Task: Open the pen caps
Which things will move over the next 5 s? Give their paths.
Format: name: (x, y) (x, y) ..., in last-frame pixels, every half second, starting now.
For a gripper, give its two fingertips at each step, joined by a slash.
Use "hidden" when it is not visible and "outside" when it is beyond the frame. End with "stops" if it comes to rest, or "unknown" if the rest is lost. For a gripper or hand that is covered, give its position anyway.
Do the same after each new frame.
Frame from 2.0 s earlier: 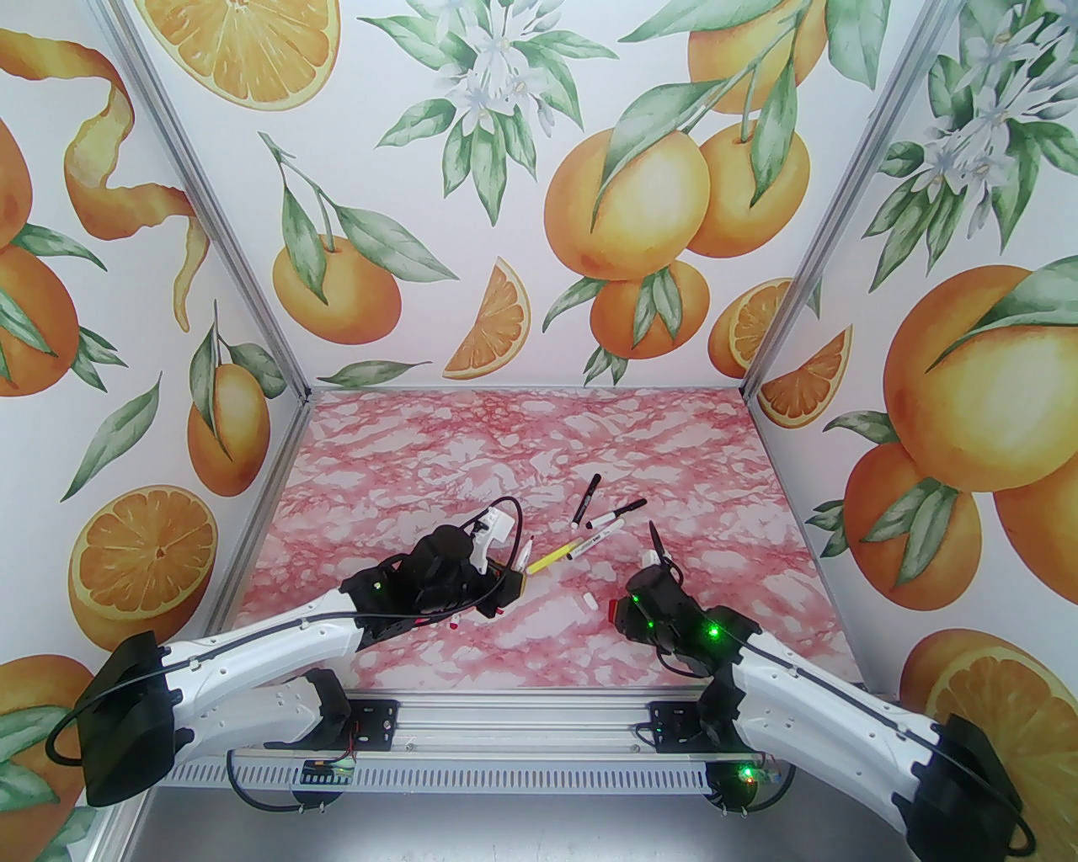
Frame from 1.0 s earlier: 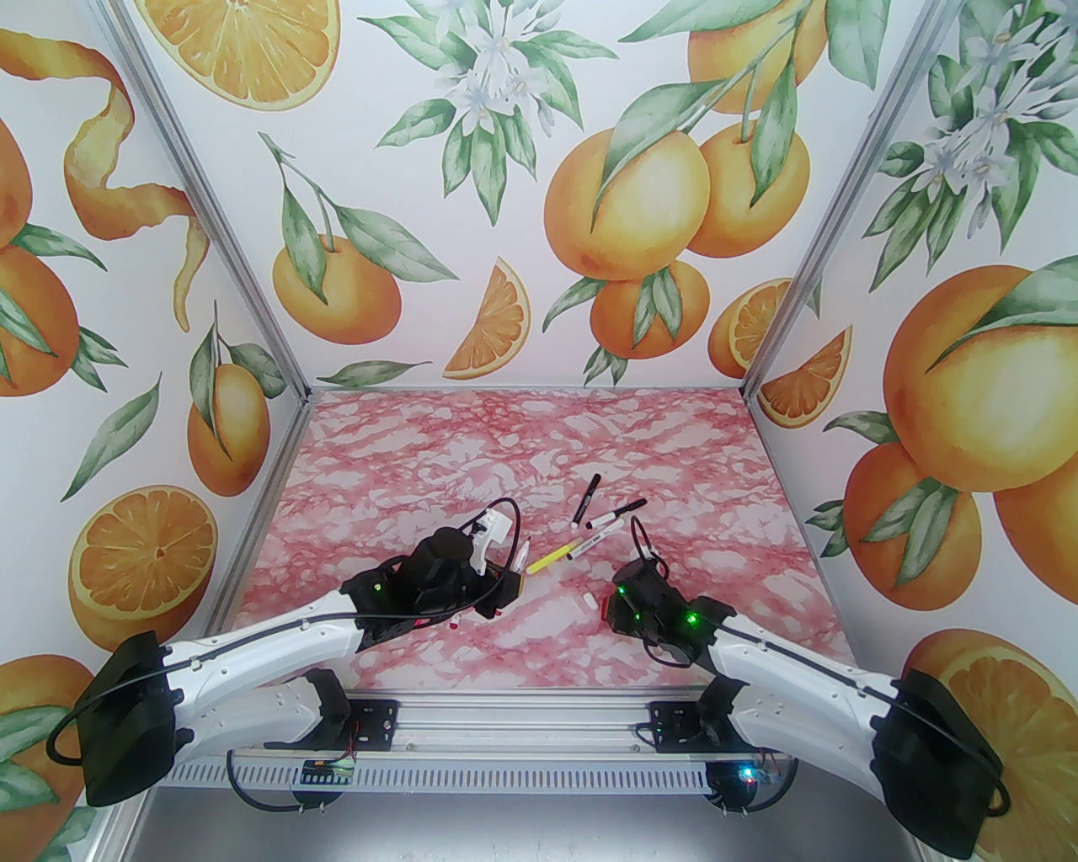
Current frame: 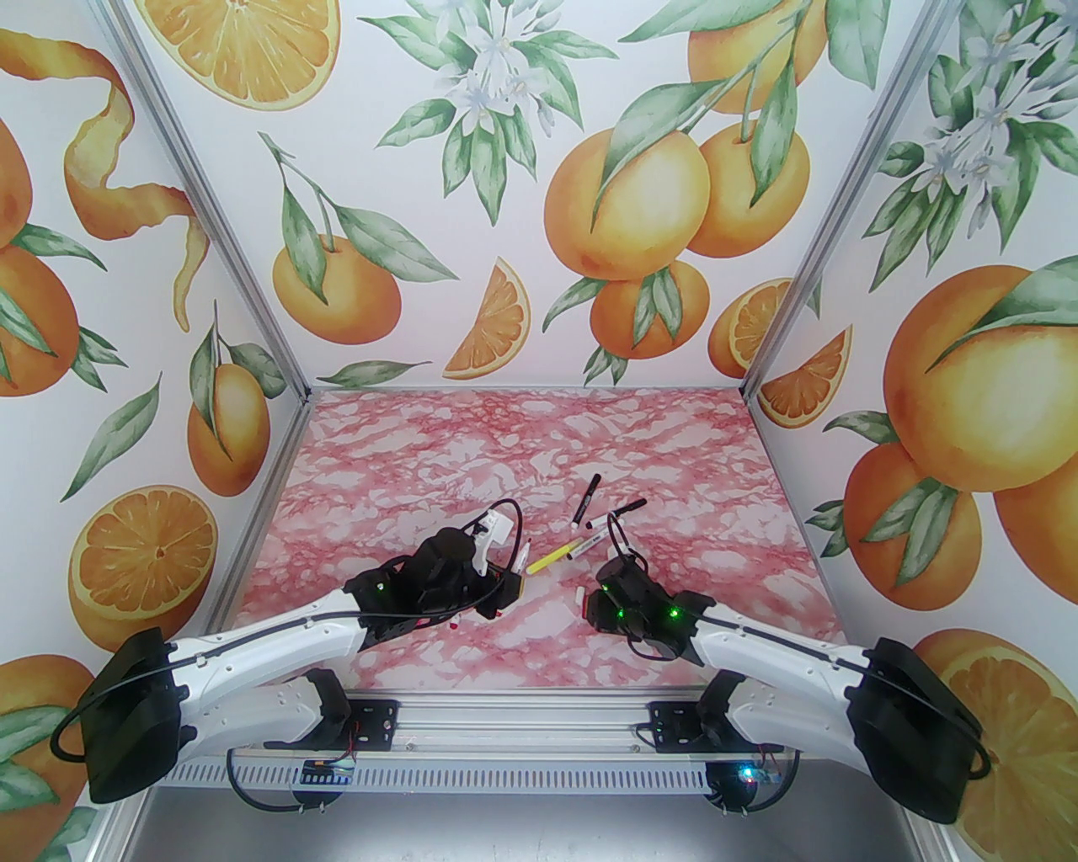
white marker with red end: (514, 577) (504, 591) (480, 609) (468, 596) (471, 596) (473, 596) (476, 596) (473, 596) stops
left gripper: (510, 581)/(519, 586) (500, 596)/(509, 599) (477, 613)/(485, 615) (465, 599)/(473, 599) (467, 597)/(476, 597) (469, 595)/(478, 595) (472, 594)/(481, 594) (469, 596)/(478, 596) (462, 594)/(480, 594) (537, 561)/(549, 572) (541, 556)/(552, 568)

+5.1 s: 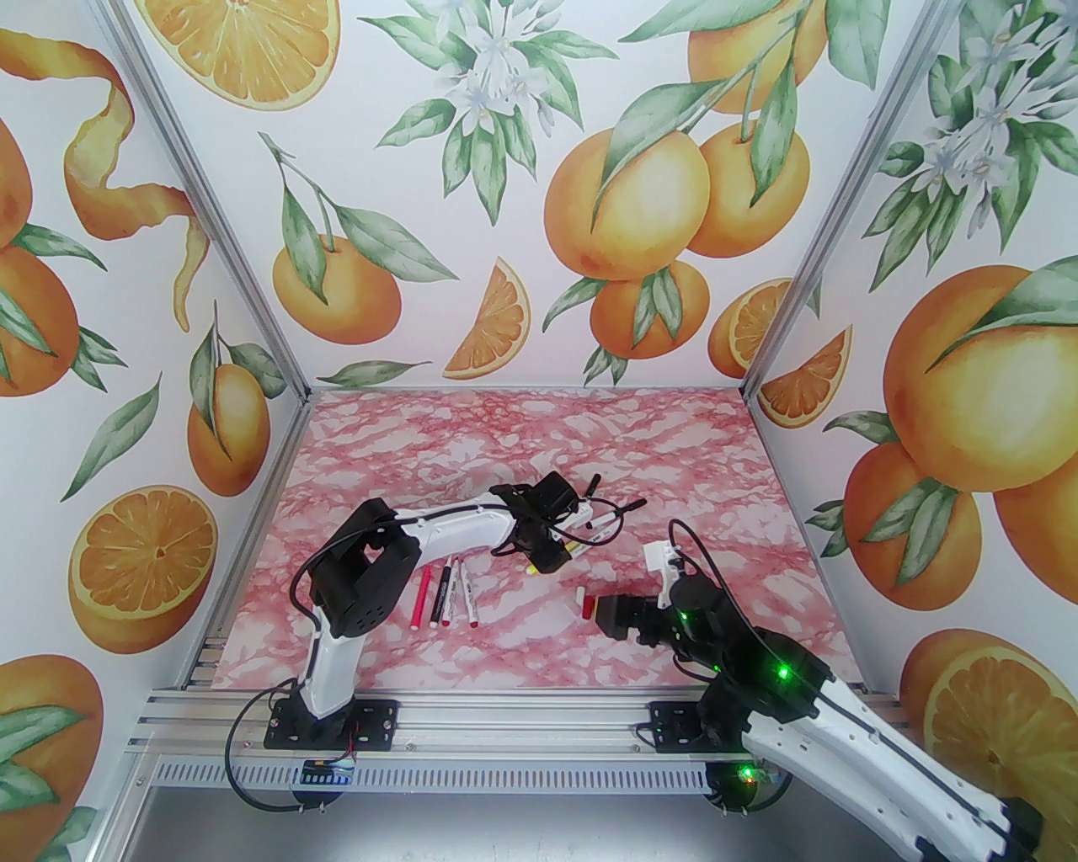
yellow highlighter: (554, 556) (551, 556) (547, 556) (554, 564) (559, 570) (563, 573) (565, 574) (566, 573) (568, 577) (565, 594) (553, 587)
left gripper: (542, 556)/(552, 567) (540, 556)/(548, 566) (537, 557)/(544, 564) (546, 566)/(553, 572) (551, 570)/(558, 577) (556, 573)/(563, 580) (558, 574)/(565, 581) (560, 576)/(566, 583) (561, 579)/(568, 586) (558, 594)/(566, 602) (546, 588)/(555, 596)
right gripper: (596, 604)/(596, 618) (595, 598)/(594, 612) (595, 591)/(591, 606) (592, 556)/(584, 570) (578, 538)/(571, 550) (575, 538)/(580, 545) (576, 537)/(583, 543) (578, 536)/(585, 543) (581, 538)/(586, 545) (600, 510)/(605, 517) (611, 544)/(614, 551)

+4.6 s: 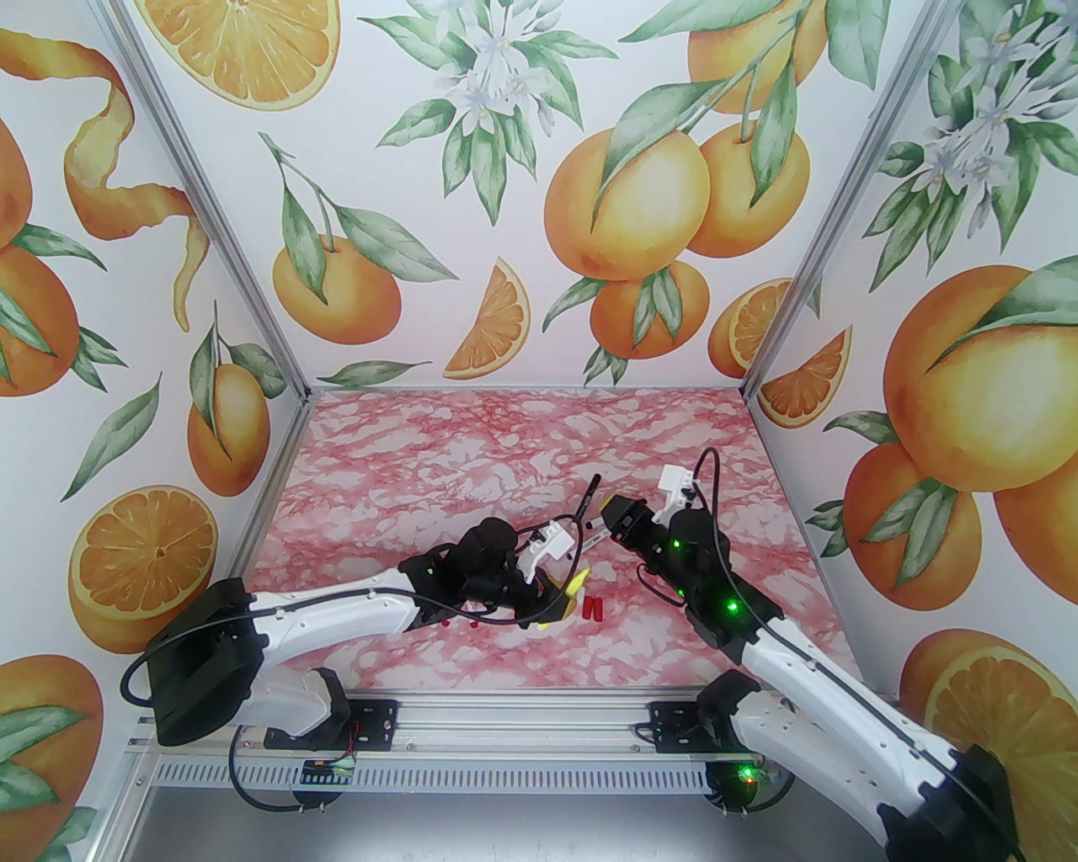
yellow highlighter: (564, 598) (550, 584) (536, 571) (536, 572) (537, 576) (540, 578) (537, 580) (521, 583) (496, 588) (478, 592) (472, 593)
left gripper: (558, 598)/(566, 606) (543, 586)/(552, 593) (529, 574)/(537, 581) (529, 575)/(538, 582) (531, 579)/(539, 586) (533, 582)/(541, 588) (531, 583)/(539, 589) (516, 586)/(525, 589) (493, 591)/(501, 592) (474, 595)/(483, 595) (467, 597)/(477, 597)
right gripper: (605, 503)/(610, 510) (612, 554)/(615, 561) (620, 604)/(620, 613) (610, 604)/(610, 613) (600, 603)/(600, 611) (600, 603)/(600, 611) (596, 597)/(596, 607) (586, 592)/(586, 604) (577, 599)/(577, 612) (570, 603)/(570, 617) (569, 604)/(569, 618)

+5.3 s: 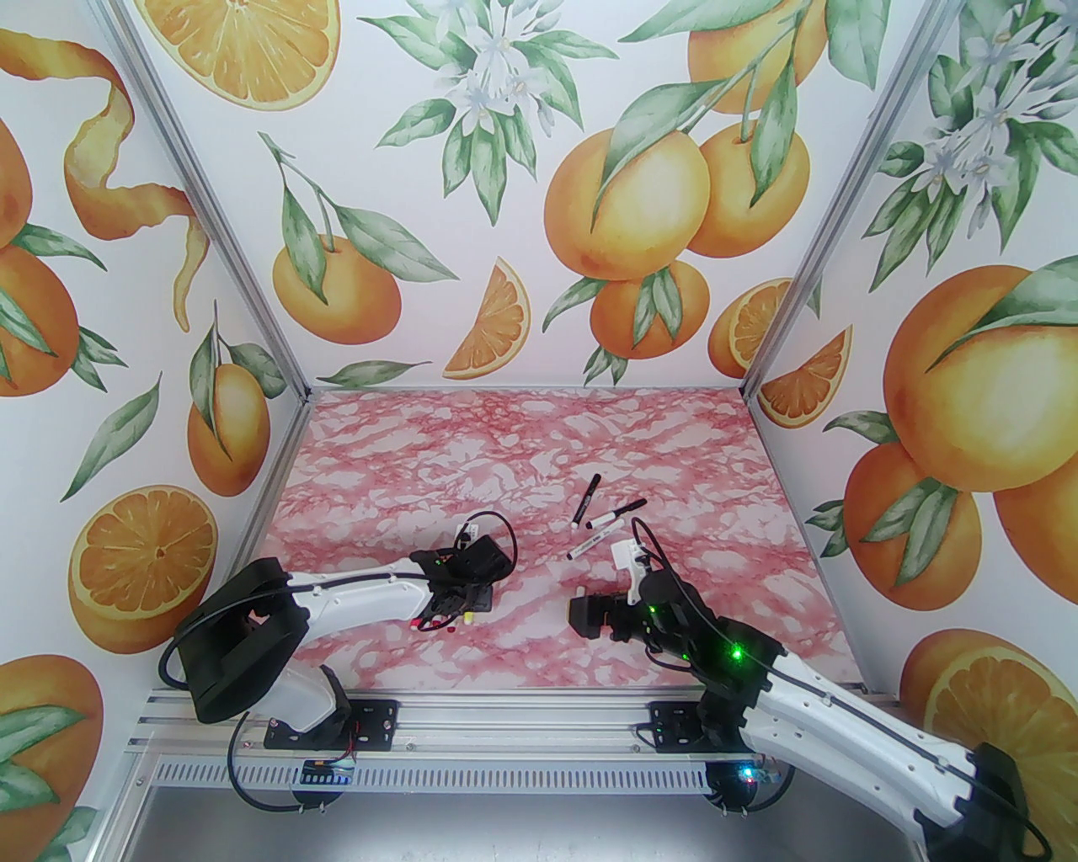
white marker with gray end: (595, 539) (595, 539) (595, 539) (595, 539) (595, 539) (593, 540) (582, 543) (566, 563) (567, 576) stops
white pen cap: (615, 525) (615, 525) (615, 525) (615, 525) (615, 525) (614, 526) (604, 526) (587, 538) (584, 550) stops
left gripper: (465, 598)/(475, 598) (473, 587)/(491, 589) (526, 558)/(543, 566) (577, 536)/(590, 547) (579, 542)/(590, 552) (577, 547)/(585, 555) (566, 553)/(573, 560) (552, 571)/(560, 579) (554, 580)/(563, 588) stops
right gripper: (569, 604)/(569, 618) (574, 603)/(574, 617) (595, 595)/(594, 609) (617, 587)/(613, 602) (623, 586)/(618, 601) (626, 584)/(620, 600) (621, 569)/(613, 585) (595, 544)/(587, 559) (585, 529)/(577, 544) stops

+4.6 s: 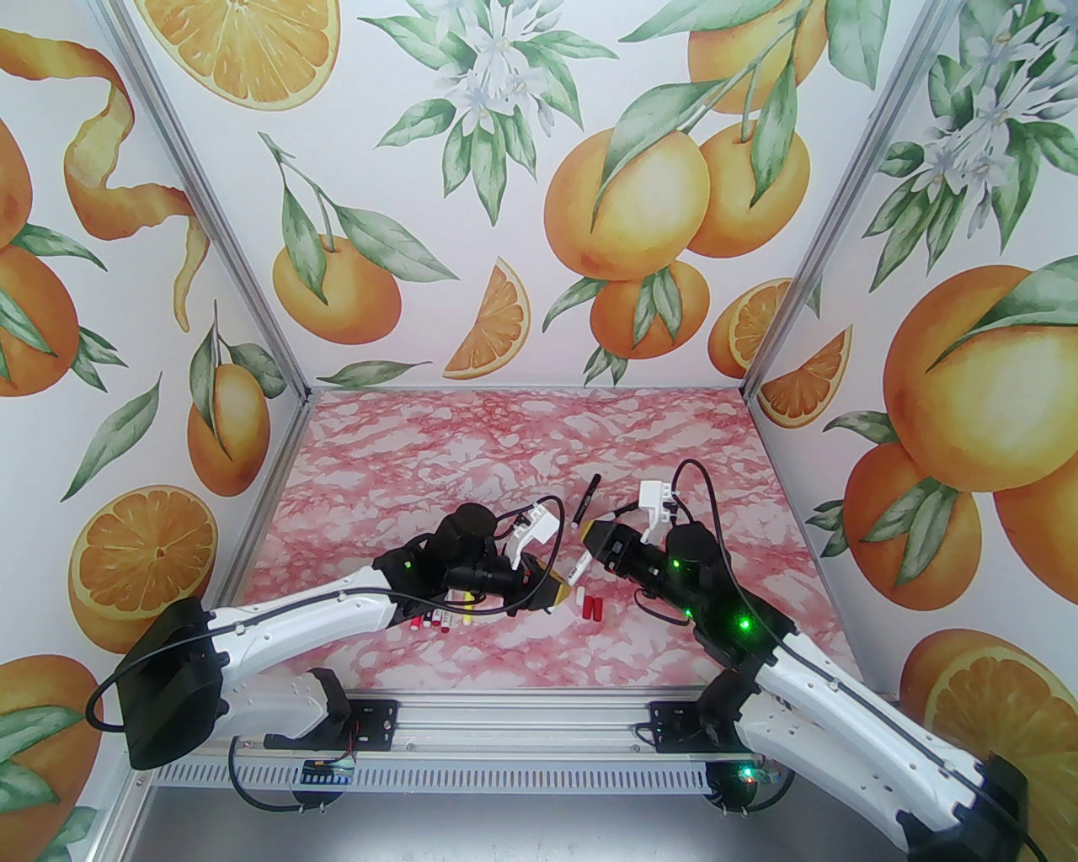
white marker with gray end: (571, 579) (572, 582) (573, 584) (573, 587) (574, 589) (576, 589) (578, 585) (580, 578) (582, 584) (583, 611) (558, 591)
left gripper: (561, 583)/(569, 591) (562, 585)/(570, 593) (563, 587)/(571, 596) (567, 583)/(577, 594) (573, 577)/(585, 591) (577, 574)/(591, 593) (578, 568)/(597, 590) (579, 559)/(599, 580) (580, 566)/(597, 584) (579, 601)/(592, 613) (553, 586)/(565, 597)
right gripper: (590, 522)/(581, 539) (590, 526)/(582, 542) (591, 530)/(583, 545) (592, 533)/(584, 548) (593, 535)/(585, 551) (598, 539)/(590, 553) (603, 538)/(596, 551) (605, 530)/(599, 541) (616, 515)/(611, 525) (645, 492)/(639, 500) (636, 528)/(632, 538)

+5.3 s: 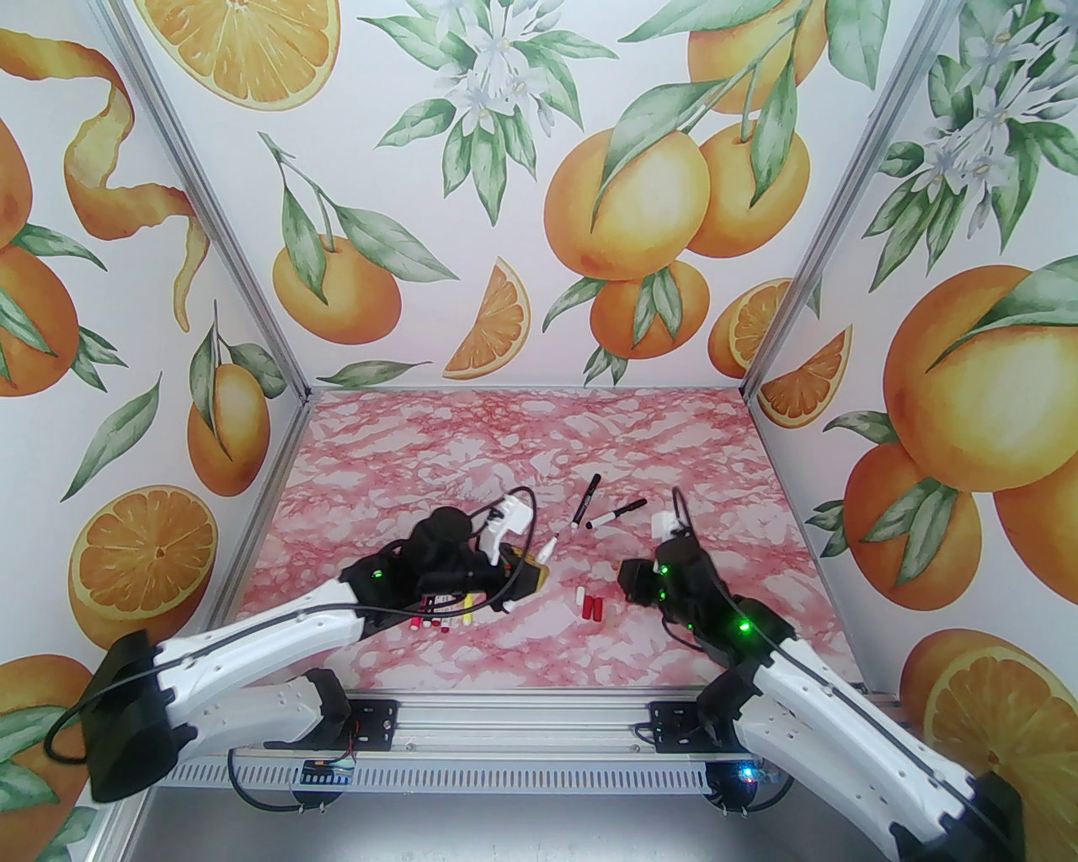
white marker with gray end: (532, 572) (510, 577) (513, 581) (515, 584) (517, 584) (509, 585) (496, 585) (488, 587) stops
left gripper: (529, 569)/(541, 579) (507, 572)/(519, 583) (510, 576)/(521, 586) (512, 579)/(524, 589) (513, 579)/(525, 589) (506, 581)/(517, 589) (492, 585)/(502, 588) (483, 588)/(493, 588) stops
right gripper: (623, 571)/(620, 581) (627, 604)/(625, 615) (622, 606)/(620, 616) (617, 608)/(615, 618) (615, 605)/(614, 617) (607, 599)/(605, 613) (594, 591)/(592, 606) (586, 586)/(584, 603) stops

